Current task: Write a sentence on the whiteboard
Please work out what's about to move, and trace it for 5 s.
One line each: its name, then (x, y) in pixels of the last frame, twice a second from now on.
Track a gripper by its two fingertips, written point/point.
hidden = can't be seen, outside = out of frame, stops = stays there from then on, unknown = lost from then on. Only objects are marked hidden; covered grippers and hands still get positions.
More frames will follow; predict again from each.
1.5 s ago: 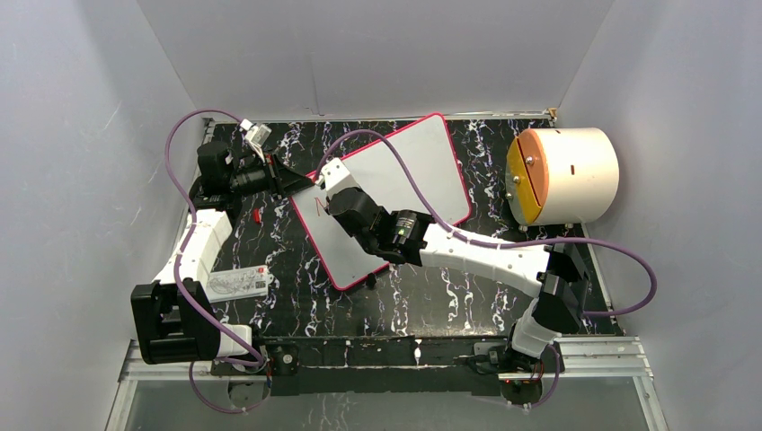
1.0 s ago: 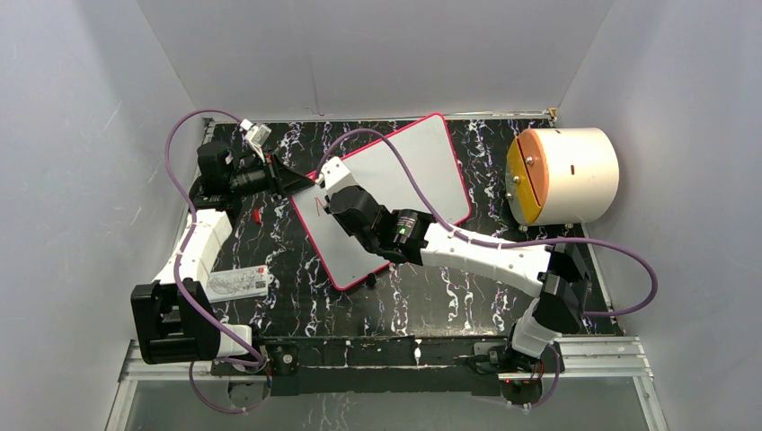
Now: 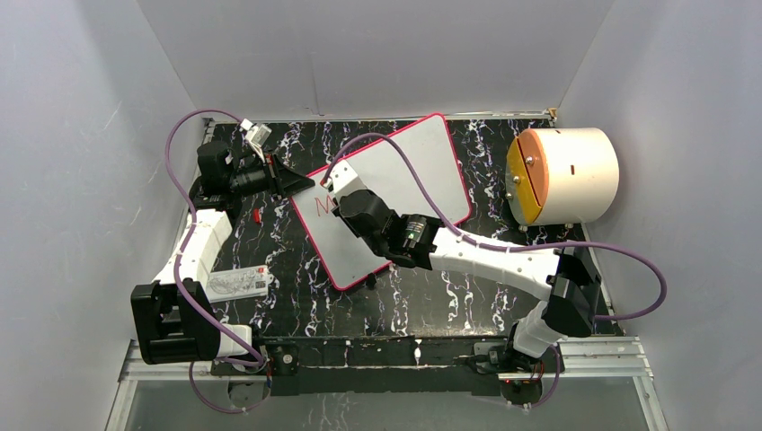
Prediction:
red marker: (336, 206) (337, 204) (338, 204) (339, 207) (339, 207) (339, 204) (340, 201) (343, 198) (351, 196) stops
robot's right gripper: (352, 205)/(355, 203) (354, 203)/(356, 201) (356, 204)/(359, 202) (359, 210)/(362, 208) (359, 210)/(362, 208) (357, 205)/(360, 203) (357, 200)/(360, 198) (362, 197)/(364, 196) stops

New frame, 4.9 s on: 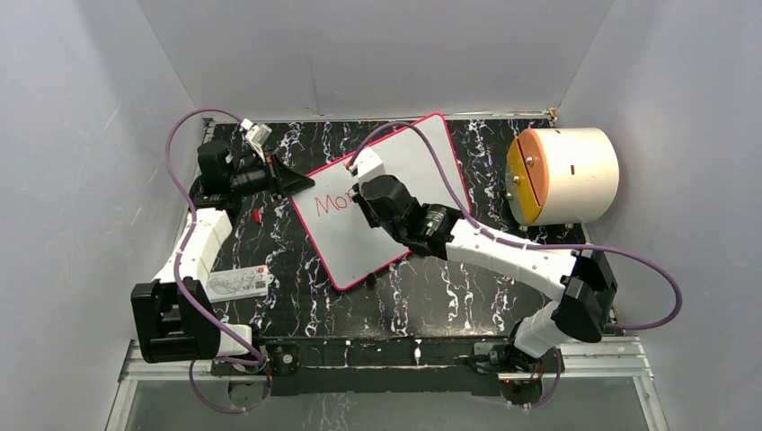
red marker: (355, 194) (357, 192) (358, 189) (356, 192) (355, 195) (357, 198) (362, 200) (379, 190) (384, 183) (383, 180) (382, 175)
robot's right gripper: (366, 200)/(369, 198) (371, 197)/(374, 196) (370, 193)/(372, 191) (366, 196)/(369, 194) (366, 202)/(369, 201) (370, 205)/(373, 203) (378, 205)/(380, 203) (387, 195)/(389, 193) (389, 188)/(392, 186) (391, 186)/(394, 184) (390, 177)/(393, 176)

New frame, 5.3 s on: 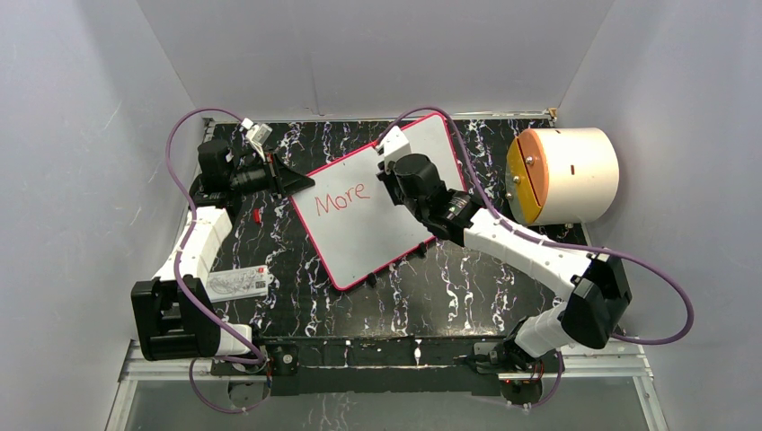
robot's right gripper: (391, 176)/(393, 174) (388, 174)/(391, 173) (387, 177)/(389, 175) (391, 185)/(394, 183) (393, 194)/(395, 193) (392, 191)/(395, 190) (390, 184)/(393, 182) (387, 185)/(390, 183) (390, 183)/(393, 181) (393, 181)/(396, 179) (396, 180)/(399, 179)

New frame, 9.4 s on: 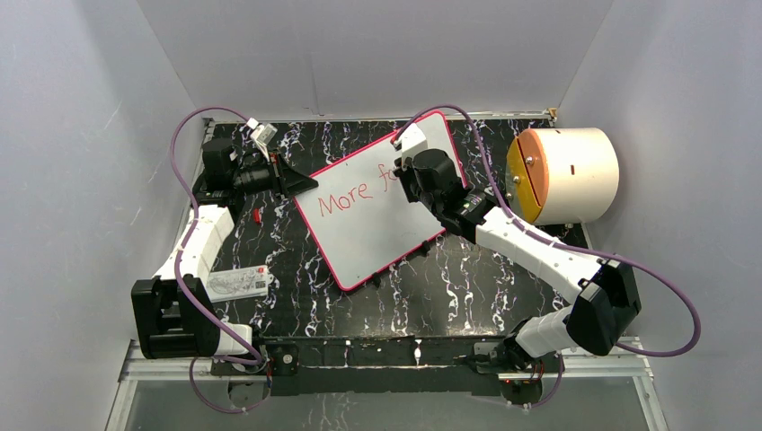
red marker: (398, 169) (399, 173) (401, 176) (400, 175) (401, 170) (404, 169) (412, 163) (412, 163) (411, 164) stops

